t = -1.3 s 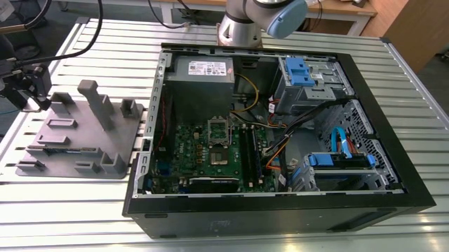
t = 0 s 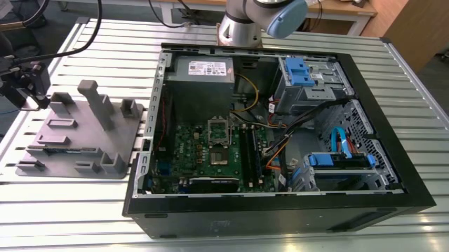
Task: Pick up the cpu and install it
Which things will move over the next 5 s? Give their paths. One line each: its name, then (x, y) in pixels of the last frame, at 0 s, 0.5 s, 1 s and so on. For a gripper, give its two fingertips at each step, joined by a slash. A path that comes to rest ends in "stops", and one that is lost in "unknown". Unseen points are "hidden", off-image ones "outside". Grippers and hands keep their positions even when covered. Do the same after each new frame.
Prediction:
square silver CPU: (30, 104) (29, 103) (28, 102) (27, 100) (26, 99) (23, 96) (19, 92) (15, 87) (11, 83) (7, 79) (3, 74)
gripper: (47, 113)/(27, 113) (46, 113)/(27, 113) (46, 112)/(26, 112) (45, 111)/(25, 111) (43, 109)/(23, 109) (40, 105)/(20, 105) (37, 101)/(16, 101) (33, 97)/(12, 97) (30, 93)/(8, 93) (26, 89)/(4, 89) (22, 84)/outside

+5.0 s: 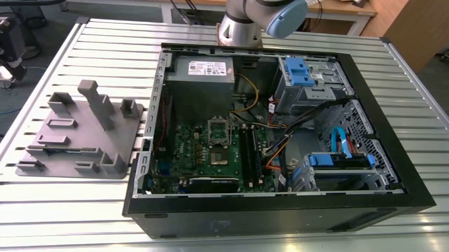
square silver CPU: (3, 74) (2, 73) (1, 71) (1, 69) (0, 68) (2, 67) (6, 67) (9, 67) (12, 67) (14, 67) (16, 67)
gripper: (22, 84)/outside (18, 80)/outside (16, 77)/outside (15, 77)/outside (17, 77)/outside (22, 77)/outside (25, 77)/(2, 77) (29, 77)/(5, 77) (31, 77)/(7, 77) stops

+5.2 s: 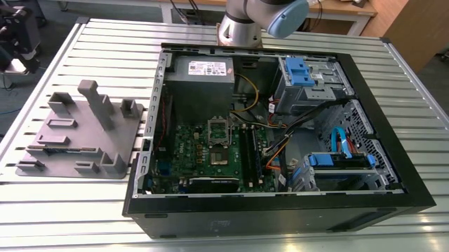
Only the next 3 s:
square silver CPU: (17, 67) (19, 67) (21, 67) (24, 67) (26, 67) (29, 67) (31, 67)
gripper: (35, 77)/(11, 77) (37, 77)/(14, 77) (40, 77)/(17, 77) (42, 77)/(19, 77) (45, 77)/(21, 77) (47, 77)/(24, 77) (49, 77)/(26, 77)

